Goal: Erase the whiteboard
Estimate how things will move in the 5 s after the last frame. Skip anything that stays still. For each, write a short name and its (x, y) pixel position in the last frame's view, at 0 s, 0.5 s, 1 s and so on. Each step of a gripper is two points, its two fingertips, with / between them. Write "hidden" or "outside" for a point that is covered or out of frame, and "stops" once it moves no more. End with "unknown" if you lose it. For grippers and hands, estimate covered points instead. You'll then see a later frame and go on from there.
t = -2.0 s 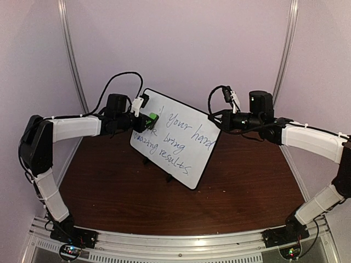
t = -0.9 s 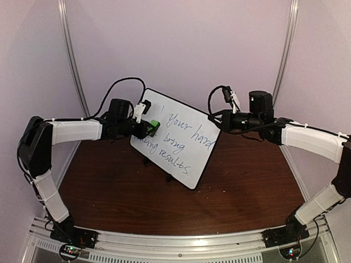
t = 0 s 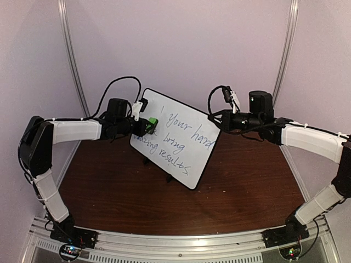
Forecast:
green and black eraser: (151, 125) (157, 114) (157, 116) (161, 112) (164, 129) (169, 116) (163, 130) (163, 131) (167, 118) (167, 122) (166, 126)
robot's left gripper: (150, 125)/(154, 127) (157, 108)/(160, 109) (154, 121)/(157, 122) (159, 112)/(162, 114) (162, 128)/(166, 130) (166, 116)/(170, 118) (161, 129)/(165, 131) (160, 131)/(164, 132) (165, 117)/(169, 119) (164, 127)/(167, 129) (168, 117)/(172, 119)

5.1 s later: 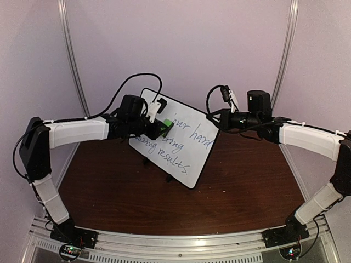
green and black eraser: (166, 128) (172, 120) (174, 120) (174, 124) (173, 129) (175, 134) (177, 138) (179, 138) (181, 135) (185, 133) (188, 130)
robot's left gripper: (164, 127)/(168, 129) (168, 124)/(172, 126) (169, 123)/(173, 126) (168, 127)/(172, 129) (172, 122)/(176, 125) (172, 130)/(176, 132) (177, 126)/(181, 128) (178, 134)/(182, 136) (179, 131)/(183, 133) (181, 134)/(185, 136) (184, 131)/(188, 133)

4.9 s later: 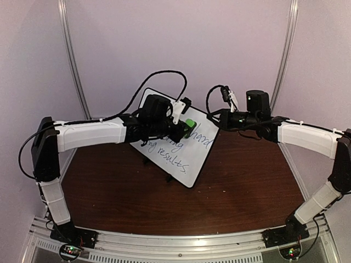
green and black eraser: (189, 128) (184, 140) (195, 131) (191, 140) (191, 141) (187, 145) (187, 144) (189, 138) (187, 146) (199, 136) (195, 152)
robot's left gripper: (185, 127)/(189, 130) (183, 139)/(186, 141) (192, 130)/(196, 133) (184, 144)/(188, 147) (196, 122)/(200, 125) (184, 141)/(188, 143) (184, 142)/(188, 145) (184, 138)/(188, 140) (185, 145)/(188, 148) (196, 135)/(200, 138) (190, 155)/(194, 158)

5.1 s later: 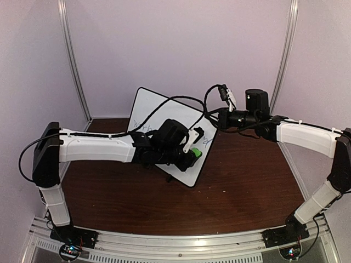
green and black eraser: (194, 157) (195, 151) (194, 145) (194, 142) (199, 138) (199, 140) (198, 144) (199, 142) (198, 145) (200, 142) (196, 151)
robot's left gripper: (191, 154)/(194, 158) (193, 150)/(196, 154) (190, 126)/(194, 129) (191, 142)/(195, 145) (198, 133)/(202, 136) (195, 142)/(199, 145) (194, 143)/(199, 146) (198, 140)/(202, 143) (195, 146)/(199, 150) (203, 131)/(207, 134) (190, 150)/(194, 154)

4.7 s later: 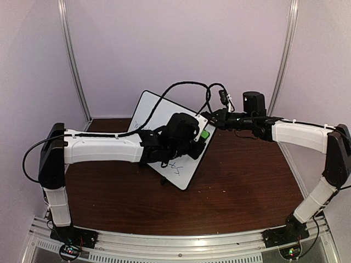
green and black eraser: (201, 140) (191, 161) (189, 156) (185, 150) (179, 141) (195, 143) (195, 154) (185, 159) (142, 126) (170, 116) (194, 123)
robot's left gripper: (198, 137)/(203, 140) (189, 158)/(193, 161) (196, 141)/(201, 144) (165, 145)/(169, 147) (168, 135)/(172, 138) (196, 141)/(200, 144) (193, 152)/(197, 155) (187, 159)/(190, 162) (139, 124)/(143, 125) (161, 110)/(165, 112) (197, 124)/(201, 127)

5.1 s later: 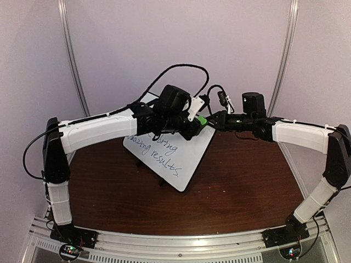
green and black eraser: (199, 125) (196, 136) (189, 145) (178, 148) (131, 122) (126, 127) (130, 125) stops
robot's left gripper: (197, 124)/(201, 127) (194, 135)/(197, 138) (194, 132)/(198, 135) (176, 152)/(180, 155) (127, 117)/(131, 118) (124, 125)/(128, 126) (128, 123)/(132, 125) (130, 122)/(133, 123) (130, 122)/(133, 124) (129, 125)/(133, 126) (132, 123)/(135, 125)

